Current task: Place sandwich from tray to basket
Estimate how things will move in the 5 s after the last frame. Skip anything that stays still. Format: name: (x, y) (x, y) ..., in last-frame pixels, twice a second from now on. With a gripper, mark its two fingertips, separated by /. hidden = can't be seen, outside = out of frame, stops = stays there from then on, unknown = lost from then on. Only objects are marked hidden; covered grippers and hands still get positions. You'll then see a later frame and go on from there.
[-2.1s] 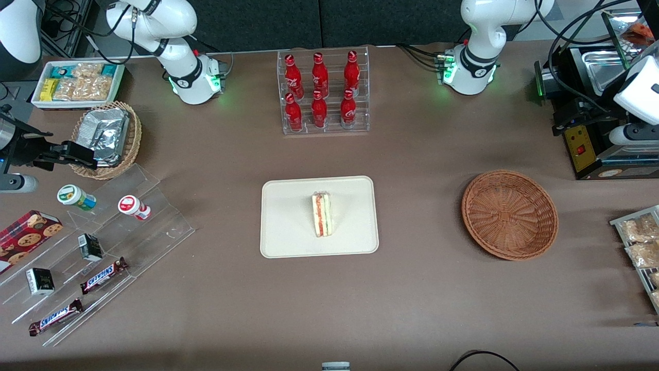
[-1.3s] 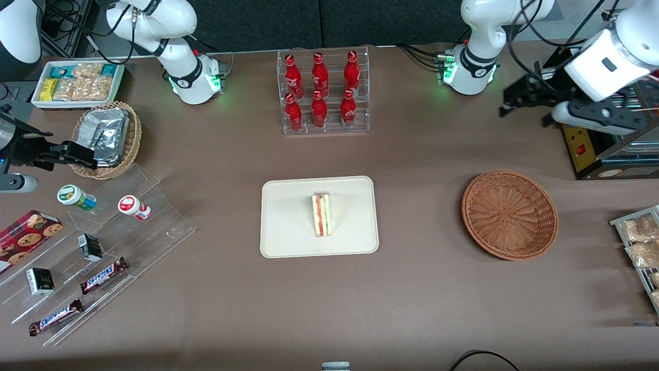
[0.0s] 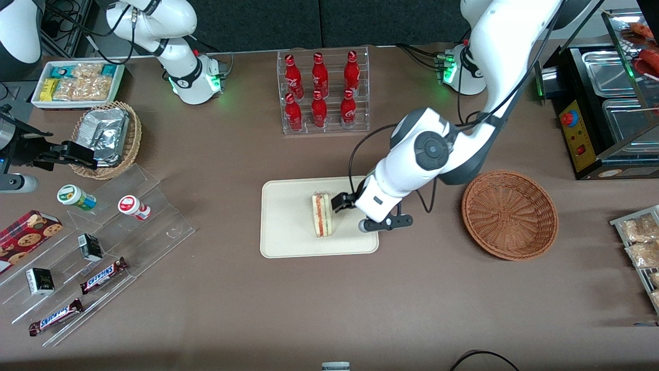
triangular sandwich: (321, 213) (322, 214) (323, 215) (323, 217) (322, 219) (347, 224) (392, 220) (440, 214) (484, 212) (504, 209) (504, 214)
gripper: (337, 210)/(366, 207) (318, 214)/(346, 211) (311, 207)/(339, 206) (310, 208)/(336, 207) (316, 214)/(327, 213) (337, 217)/(343, 216) (385, 213)/(390, 210) (459, 219)/(463, 213) (493, 209)/(497, 205) (507, 206)/(511, 202) (503, 216)/(506, 212)

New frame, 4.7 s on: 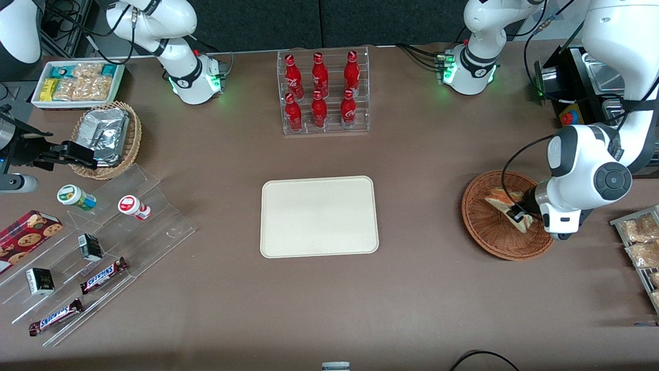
gripper: (510, 209)/(514, 205) (501, 216)/(503, 213) (503, 217)/(505, 213) (501, 221)/(509, 211) (508, 227)/(527, 208) (518, 211)/(543, 197) (540, 188)/(571, 176) (563, 170)/(600, 161) (560, 170)/(598, 163) (553, 170)/(592, 164) (554, 172)/(593, 165)

